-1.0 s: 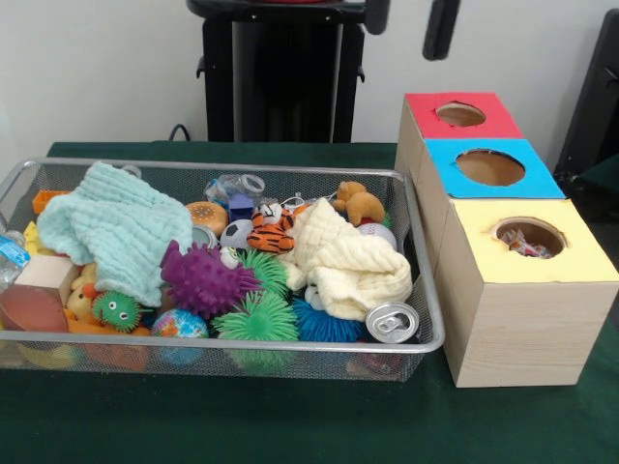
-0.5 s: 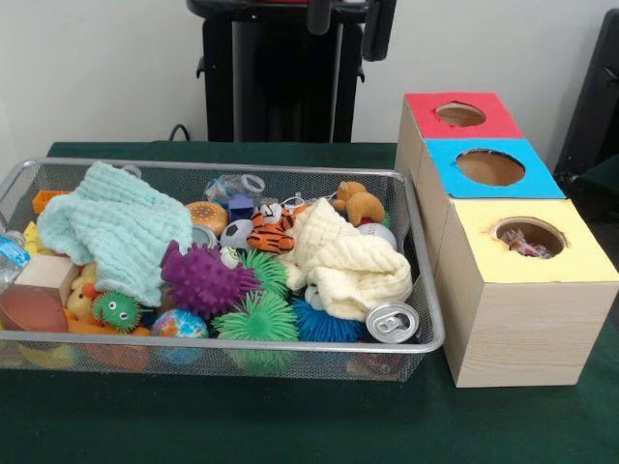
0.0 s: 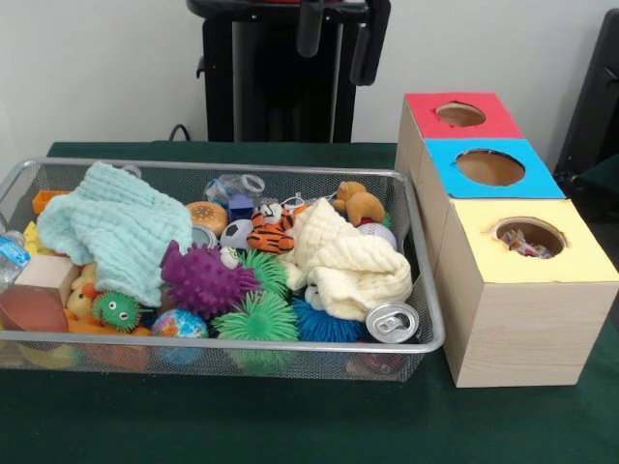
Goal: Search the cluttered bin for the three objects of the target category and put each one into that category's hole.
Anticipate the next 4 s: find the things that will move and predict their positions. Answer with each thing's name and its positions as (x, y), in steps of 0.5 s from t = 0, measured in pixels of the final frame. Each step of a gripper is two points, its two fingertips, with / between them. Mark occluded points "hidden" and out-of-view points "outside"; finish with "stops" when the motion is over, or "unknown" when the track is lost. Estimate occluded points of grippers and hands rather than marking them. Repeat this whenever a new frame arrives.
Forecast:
gripper: (352, 80)/(309, 58) (361, 82)/(317, 60) (394, 86)/(348, 64) (397, 101)/(352, 79) (399, 109)/(353, 86) (405, 113)/(359, 90) (401, 120)/(354, 98) (383, 121)/(336, 99) (397, 124)/(348, 103)

